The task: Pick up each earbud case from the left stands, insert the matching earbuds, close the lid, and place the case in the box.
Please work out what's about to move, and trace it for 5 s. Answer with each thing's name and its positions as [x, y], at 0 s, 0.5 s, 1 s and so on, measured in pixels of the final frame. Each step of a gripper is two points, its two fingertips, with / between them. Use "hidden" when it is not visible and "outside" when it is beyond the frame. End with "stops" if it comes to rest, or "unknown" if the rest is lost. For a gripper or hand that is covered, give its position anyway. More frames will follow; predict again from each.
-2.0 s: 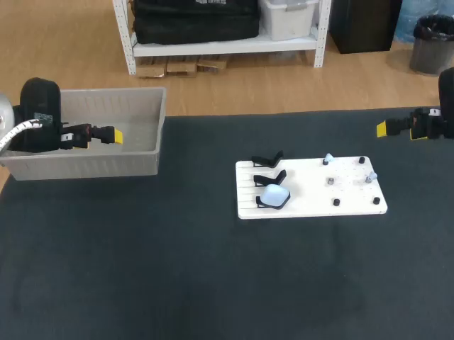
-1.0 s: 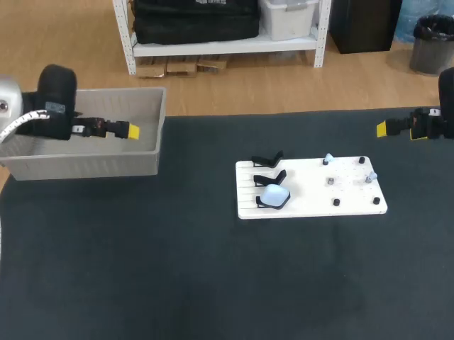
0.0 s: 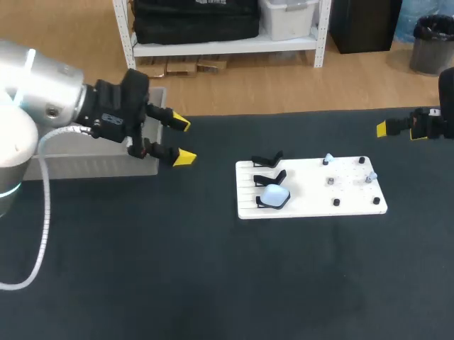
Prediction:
robot's left gripper: [187, 127]/[192, 157] [217, 148]/[217, 178] [236, 162]/[236, 191] [247, 179]/[246, 202] [257, 187]/[256, 203] [263, 190]/[263, 204] [267, 190]/[268, 205] [269, 191]/[270, 204] [271, 191]/[273, 204] [273, 190]/[275, 202] [274, 190]/[275, 198]

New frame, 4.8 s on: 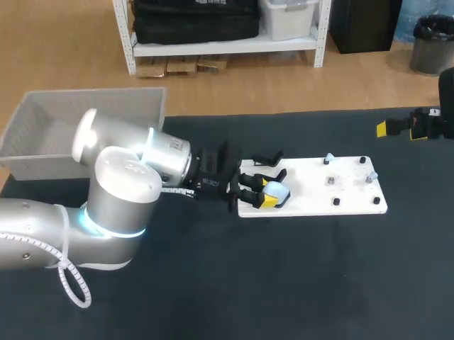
light blue earbud case: [276, 193] [275, 175] [275, 168] [275, 166] [275, 164] [276, 164] [280, 165] stops
robot's left gripper: [275, 193]/[275, 201] [274, 176]/[275, 184] [274, 161]/[275, 170] [274, 162]/[275, 171] [276, 162]/[277, 171] [278, 164]/[279, 172] [282, 165]/[282, 174] stops
robot's right gripper: [380, 134]/[411, 137] [380, 134]/[411, 137] [380, 134]/[411, 137] [380, 134]/[411, 137] [367, 142]/[398, 143] [349, 164]/[378, 160] [326, 179]/[357, 174] [311, 183]/[343, 180] [292, 182]/[327, 180] [285, 179]/[320, 178] [283, 176]/[318, 176]

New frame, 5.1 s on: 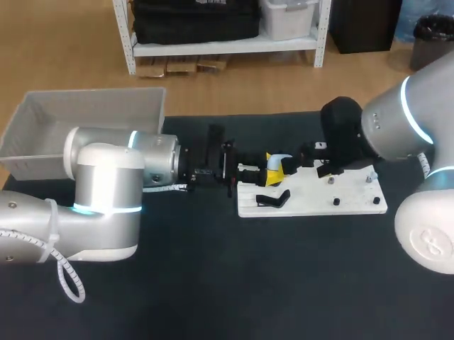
robot's right gripper: [283, 175]/[318, 175] [285, 167]/[320, 169] [309, 148]/[344, 142] [357, 164]/[397, 150] [364, 177]/[390, 166] [370, 183]/[388, 174] [368, 183]/[384, 175] [370, 182]/[383, 176] [373, 182]/[382, 178] [374, 182]/[379, 179] [375, 177]/[381, 175]

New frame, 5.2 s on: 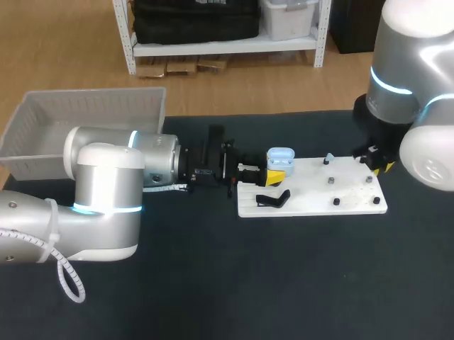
light blue earbud: hidden [371, 157] [349, 157] [327, 158] [307, 152] [300, 152] [296, 154] [294, 156] [289, 157] [285, 157] [282, 157]
robot's right gripper: [376, 173]/[382, 171] [368, 165]/[376, 163] [341, 165]/[350, 163] [330, 162]/[338, 161] [305, 160]/[313, 162] [299, 156]/[307, 158] [295, 159]/[301, 163] [294, 159]/[301, 162] [290, 161]/[296, 164] [286, 159]/[291, 162] [285, 158]/[291, 161]

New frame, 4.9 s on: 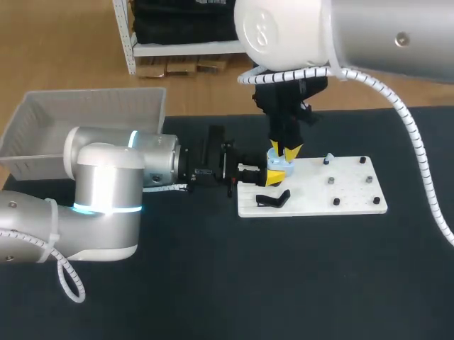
robot's right gripper: [285, 158]/[291, 162] [285, 159]/[291, 162] [286, 160]/[291, 163] [286, 161]/[292, 164] [286, 162]/[291, 165] [277, 157]/[293, 166] [302, 125]/[326, 136] [335, 126]/[364, 134] [329, 150]/[355, 158] [328, 153]/[344, 159] [329, 157]/[345, 162]

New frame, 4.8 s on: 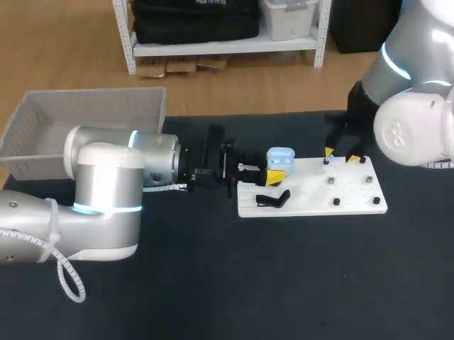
light blue earbud: [330, 157] [330, 157] [330, 157] [330, 157] [330, 157] [330, 157] [330, 157] [334, 149] [338, 140] [342, 132] [315, 142]
robot's right gripper: [330, 157]/[346, 162] [327, 157]/[343, 161] [326, 158]/[339, 161] [328, 159]/[338, 162] [327, 161]/[337, 164] [326, 160]/[337, 163] [328, 161]/[335, 162] [330, 152]/[337, 154] [347, 142]/[354, 144] [341, 136]/[349, 138] [309, 147]/[318, 148]

